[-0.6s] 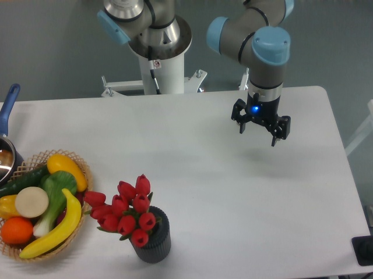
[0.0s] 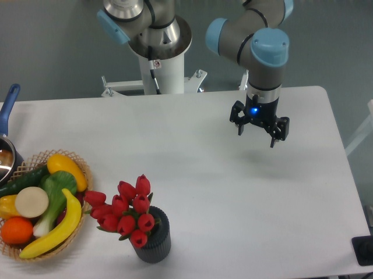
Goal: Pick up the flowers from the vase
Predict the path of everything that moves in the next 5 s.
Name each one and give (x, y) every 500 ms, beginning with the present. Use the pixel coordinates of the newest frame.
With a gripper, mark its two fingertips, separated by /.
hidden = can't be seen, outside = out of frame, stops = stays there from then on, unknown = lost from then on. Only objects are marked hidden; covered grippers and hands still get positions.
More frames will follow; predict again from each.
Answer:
bouquet of red tulips: (127, 213) (127, 213) (127, 213) (127, 213) (127, 213) (127, 213) (127, 215) (128, 219) (135, 218) (142, 219) (145, 210)
gripper: (270, 145)/(241, 134) (262, 161)/(229, 151) (222, 193)/(190, 175) (188, 208)/(160, 182) (157, 214)/(133, 186) (152, 227)/(129, 197) (145, 231)/(130, 212) (140, 225)/(138, 222) (146, 223)/(143, 219) (152, 224)/(148, 220) (155, 214)/(149, 210)

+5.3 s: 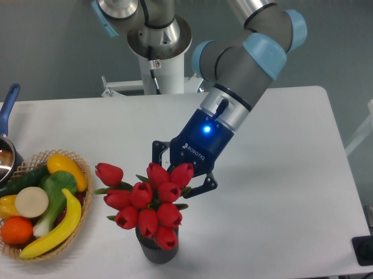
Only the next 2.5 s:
bouquet of red tulips: (149, 203) (160, 198) (192, 177) (235, 170) (262, 171) (268, 169)
gripper: (159, 209)/(152, 204) (168, 204)/(161, 199) (187, 187)/(180, 182) (247, 179)/(240, 176) (280, 173)/(274, 172) (272, 157)/(266, 156)

